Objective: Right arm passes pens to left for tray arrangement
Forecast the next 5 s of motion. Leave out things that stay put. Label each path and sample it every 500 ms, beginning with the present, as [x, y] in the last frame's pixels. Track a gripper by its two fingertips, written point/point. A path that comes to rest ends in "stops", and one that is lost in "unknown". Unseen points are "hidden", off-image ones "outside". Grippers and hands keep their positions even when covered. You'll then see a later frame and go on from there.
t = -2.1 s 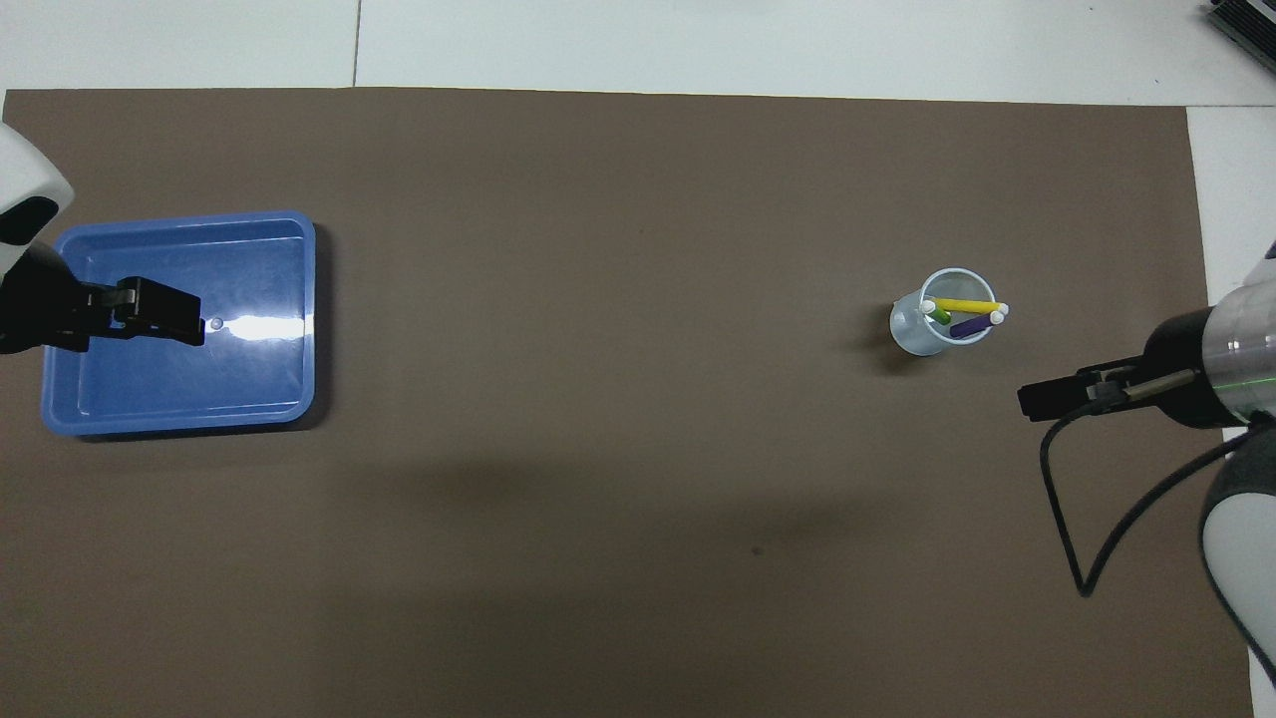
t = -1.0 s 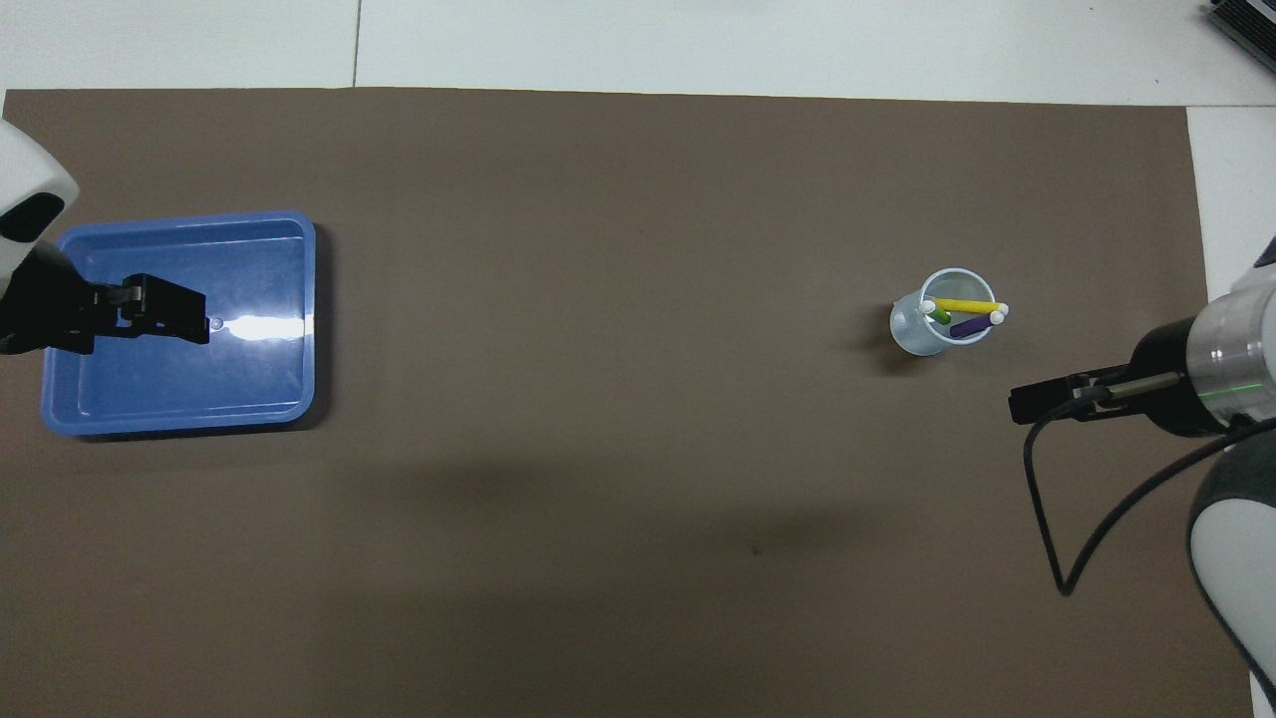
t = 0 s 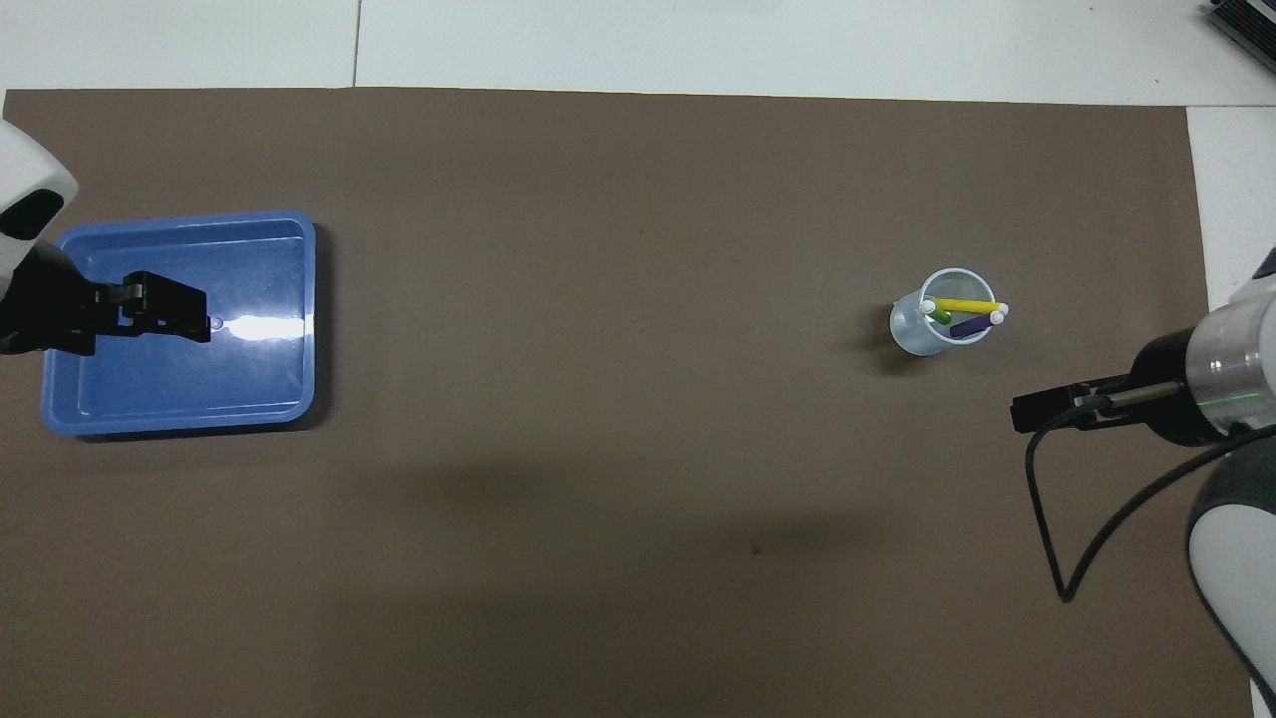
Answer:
robot's left gripper: [205, 325]/[97, 344] [223, 315]/[122, 352] [231, 299]/[140, 361] [258, 299]/[170, 365] [277, 296]/[198, 374] [334, 294]/[278, 385] [381, 306]/[339, 401] [423, 302]/[395, 398] [495, 318]/[474, 414] [527, 330]/[509, 425] [536, 337]/[519, 430]
robot's right gripper: [1122, 412]/[1024, 423] [1134, 398]/[1037, 410] [1126, 394]/[1031, 406] [1132, 403]/[1038, 414] [1120, 390]/[1027, 405] [1073, 360]/[994, 391] [1047, 339]/[975, 372] [1015, 319]/[950, 355] [1005, 313]/[948, 349] [991, 321]/[953, 344] [993, 324]/[964, 342]

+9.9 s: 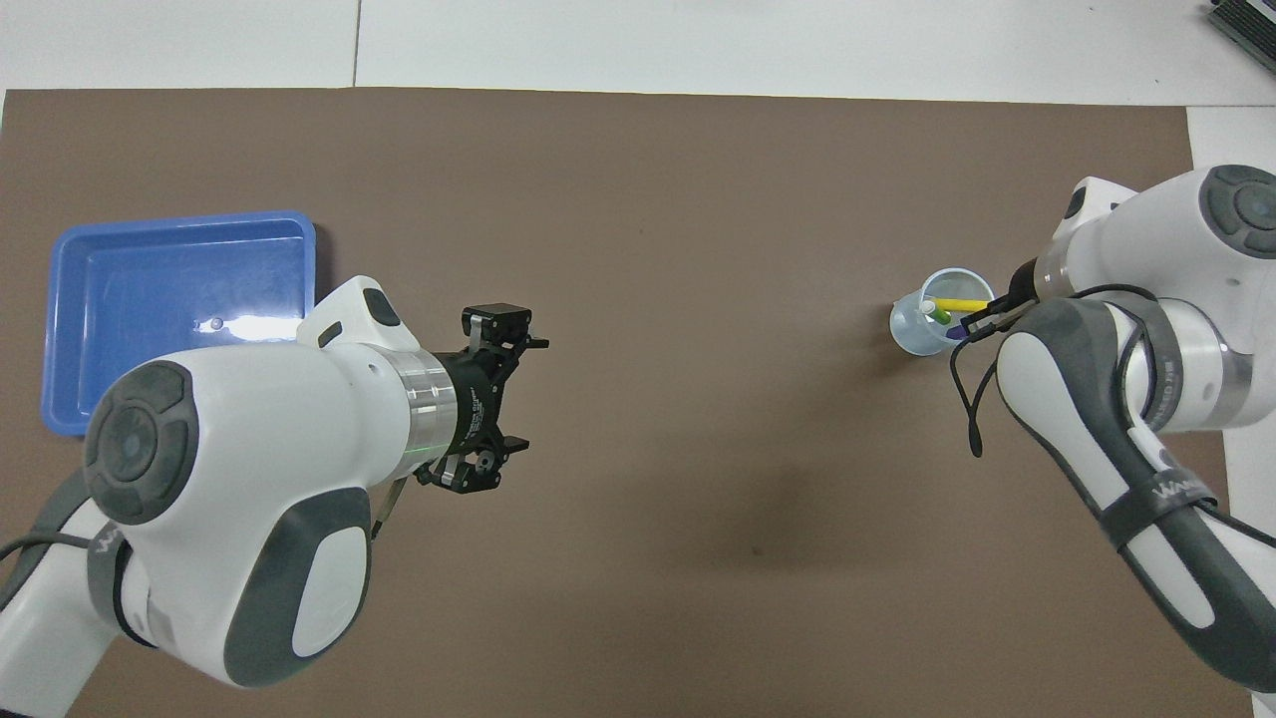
purple pen: [965, 329] [989, 321] [1032, 315] [947, 348] [823, 372] [723, 383] [707, 393] [684, 397] stops
robot's left gripper: [537, 341]/[520, 434] [536, 336]/[521, 430] [538, 327]/[526, 421] [550, 323]/[545, 419] [579, 327]/[577, 425] [655, 348]/[661, 444] [658, 340]/[667, 431] [682, 356]/[691, 442] [681, 364]/[689, 440] [680, 373]/[685, 425] [677, 377]/[679, 398]
robot's right gripper: [986, 321]/[973, 326] [1012, 309]/[999, 315] [1059, 312]/[1043, 319] [977, 331]/[962, 332] [864, 368]/[850, 366] [755, 377]/[741, 371] [736, 388]/[722, 381] [712, 389]/[698, 383] stops

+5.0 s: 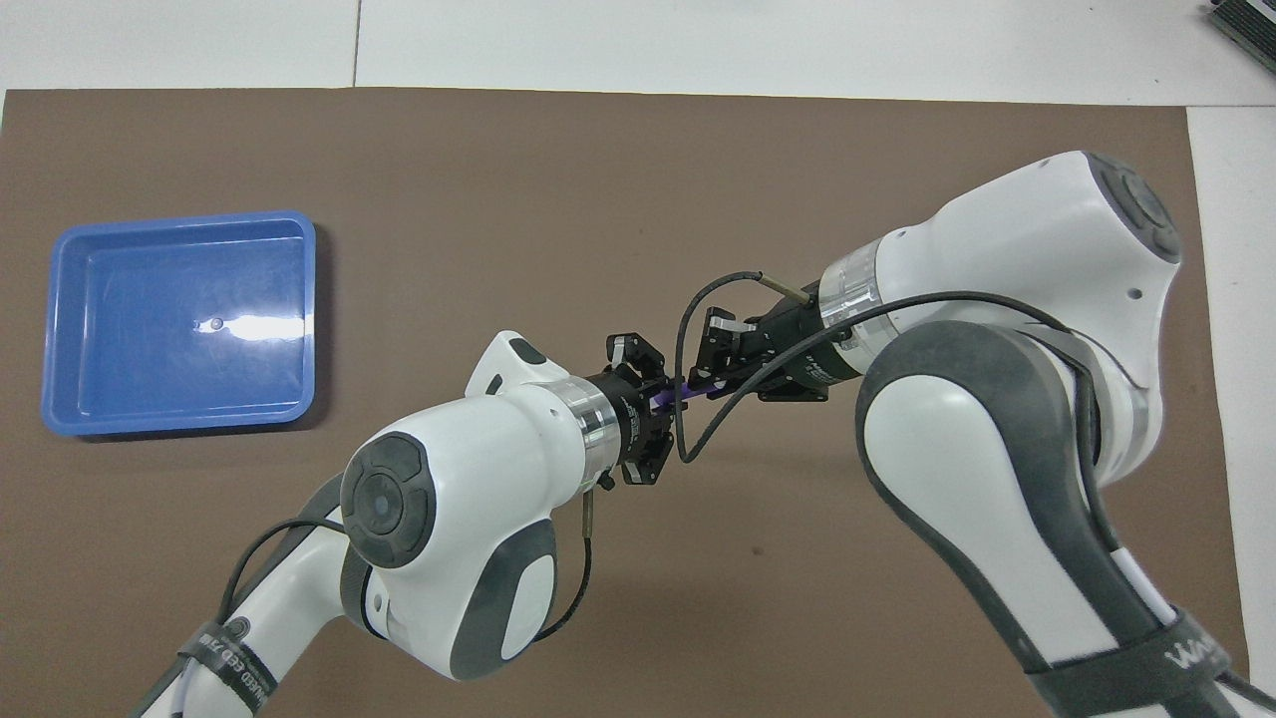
purple pen: [678, 395] [680, 393] [675, 393] [624, 389] [551, 377] [419, 352] [262, 333] [142, 327] [68, 312] [87, 280] [84, 277]
robot's left gripper: [677, 377]/[679, 398] [677, 376]/[679, 396] [678, 374]/[679, 391] [649, 375]/[647, 392] [554, 363]/[547, 378] [406, 332]/[396, 344] [274, 314]/[261, 323] [147, 317]/[131, 323] [78, 303]/[62, 306] [101, 273]/[86, 274] [96, 269]/[82, 270]
robot's right gripper: [708, 389]/[694, 382] [708, 387]/[694, 380] [732, 390]/[677, 362] [798, 371]/[729, 343] [950, 328]/[876, 333] [971, 309]/[903, 344] [960, 315]/[903, 361] [954, 311]/[906, 351] [947, 311]/[914, 339] [944, 305]/[911, 332] [939, 309]/[916, 328]

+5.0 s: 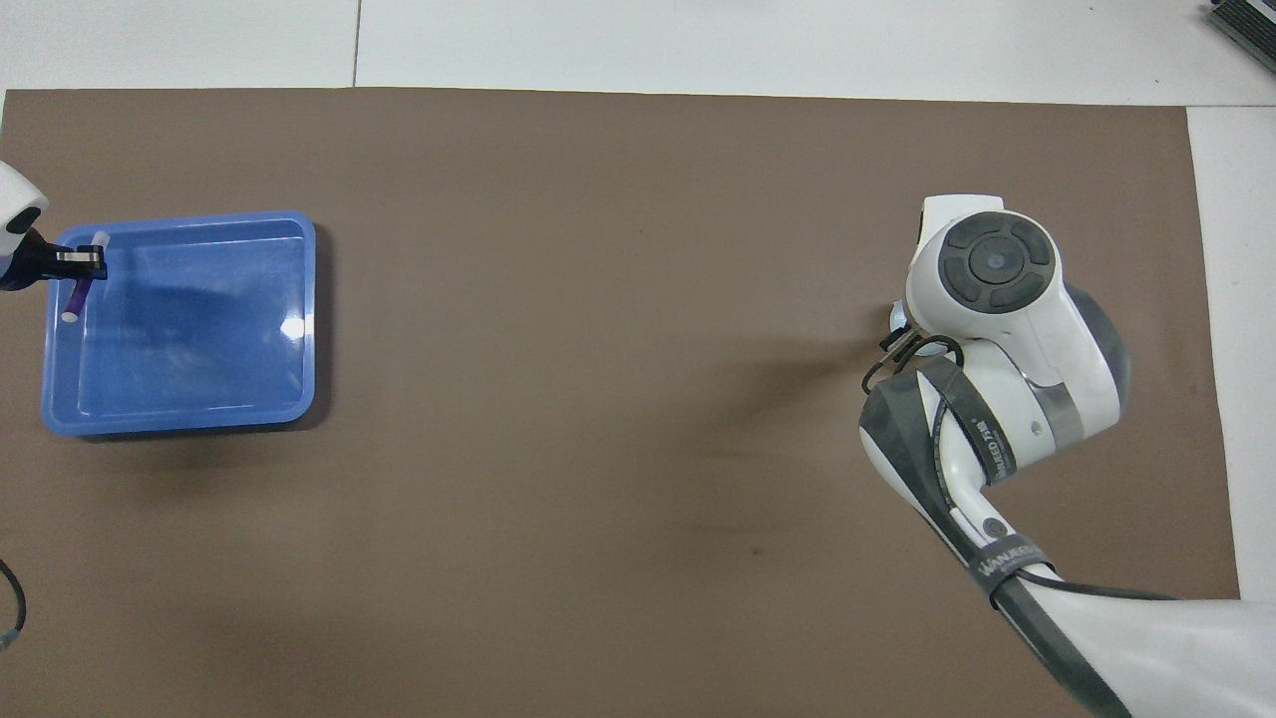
purple pen: [84, 277] [98, 288] [106, 294] [121, 305] [120, 305] [122, 305] hidden hidden hidden hidden [122, 305]
green pen: hidden hidden hidden hidden [957, 317] [973, 318] [903, 337] [812, 358] [701, 363] [653, 375] [650, 382]
robot's left gripper: [98, 270]/[83, 271] [117, 282]/[103, 283] [118, 288]/[103, 289] [133, 296]/[105, 298] [132, 288]/[102, 289] [153, 278]/[119, 286] [324, 264]/[278, 292] [428, 264]/[376, 322] [497, 269]/[470, 345] [538, 284]/[531, 366] [610, 335]/[612, 418]
robot's right gripper: [940, 309]/[917, 328] [942, 305]/[919, 325] [938, 308]/[918, 324] [938, 302]/[926, 312] [967, 284]/[954, 293] [996, 287]/[980, 296] [922, 319]/[906, 320] [811, 337]/[796, 331] [720, 348]/[706, 339] [687, 357]/[673, 349] [685, 366]/[672, 357]

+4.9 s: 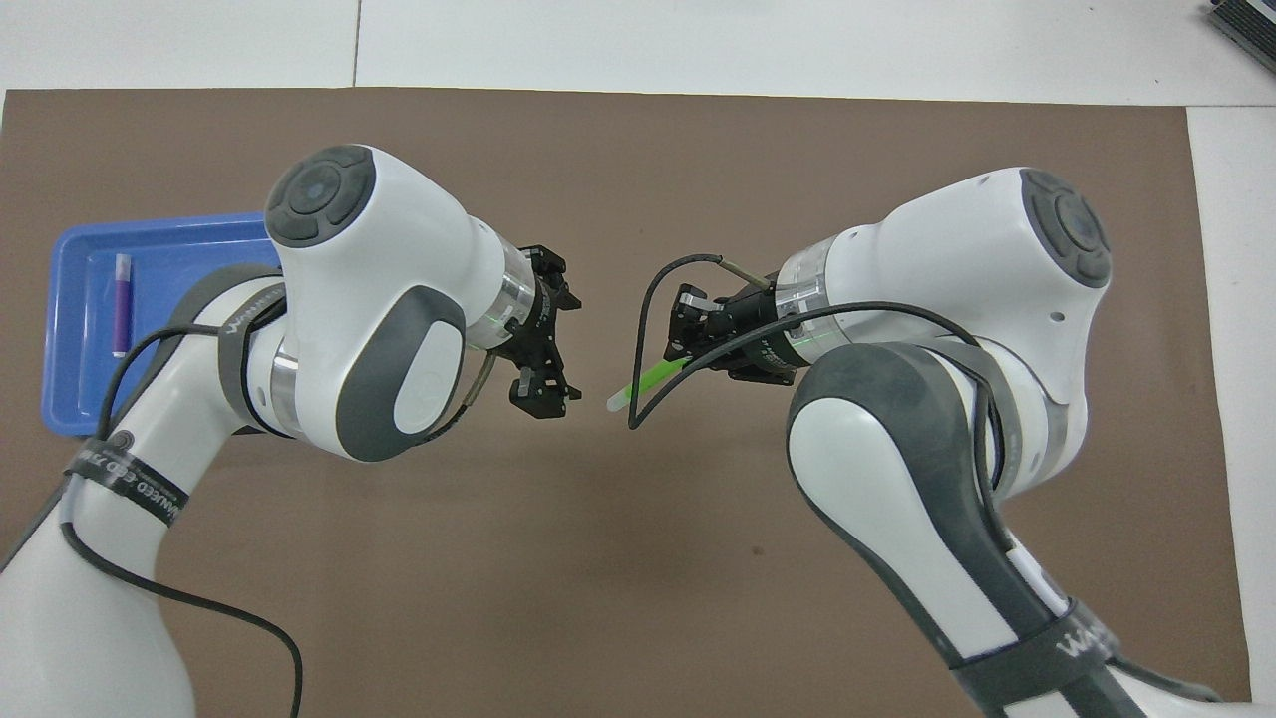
green pen: [650, 381] [650, 384] [650, 385] [653, 382] [660, 377] [662, 373] [660, 371] [660, 369] [628, 360] [528, 349] [423, 339]
robot's left gripper: [599, 326]/[601, 409] [636, 371]/[637, 443] [633, 376]/[638, 431] [639, 352]/[650, 405] [646, 371]/[649, 385] [646, 369]/[649, 383] [646, 366]/[649, 380] [646, 366]/[649, 380] [623, 355]/[623, 369] [526, 338]/[522, 352] [409, 325]/[401, 338]
robot's right gripper: [685, 364]/[671, 356] [686, 367]/[672, 359] [686, 368]/[672, 360] [691, 364]/[677, 356] [698, 361]/[684, 353] [698, 359]/[684, 352] [703, 362]/[676, 348] [767, 355]/[691, 323] [929, 300]/[850, 305] [1020, 301]/[961, 333] [1002, 304]/[972, 330]

